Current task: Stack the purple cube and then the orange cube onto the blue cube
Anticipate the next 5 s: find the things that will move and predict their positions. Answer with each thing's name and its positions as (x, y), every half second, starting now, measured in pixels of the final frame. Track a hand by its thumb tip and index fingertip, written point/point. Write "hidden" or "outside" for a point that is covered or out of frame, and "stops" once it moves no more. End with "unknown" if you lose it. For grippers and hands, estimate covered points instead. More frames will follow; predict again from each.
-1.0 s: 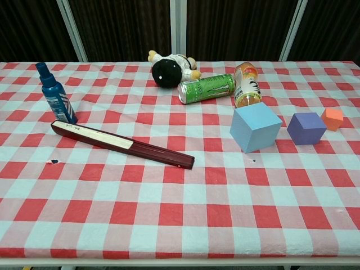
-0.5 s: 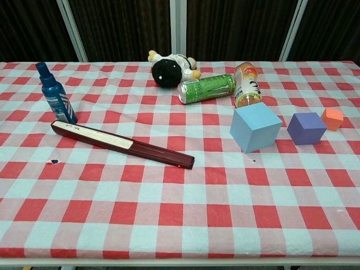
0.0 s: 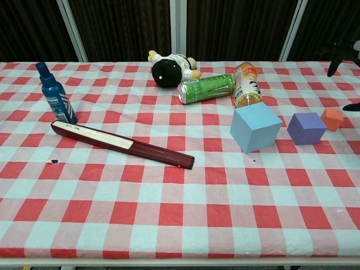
purple cube: (307, 128) (307, 128) (306, 128) (305, 121) (288, 87) (273, 100) (271, 100) (267, 103) (268, 107) stops
robot hand: (344, 109)/(329, 75) (321, 128)/(308, 102) (311, 134)/(302, 112) (307, 128)/(301, 107) (292, 94)/(283, 71) (278, 106)/(267, 84) (275, 106)/(263, 84) (273, 109)/(258, 86) (278, 110)/(258, 81) (297, 97)/(278, 52) (332, 109)/(334, 88)

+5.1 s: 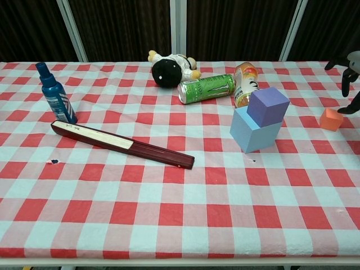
orange cube: (331, 119) (331, 119) (331, 119) (331, 119) (331, 117) (329, 94) (317, 47) (284, 63) (278, 79) (278, 86) (277, 88)
robot hand: (339, 111)/(345, 96) (338, 120)/(343, 100) (331, 121)/(336, 102) (328, 124)/(333, 108) (325, 121)/(332, 108) (323, 98)/(330, 84) (314, 52)/(317, 33) (284, 68)/(278, 50) (280, 84)/(271, 67) (280, 90)/(270, 73) (284, 95)/(260, 57)

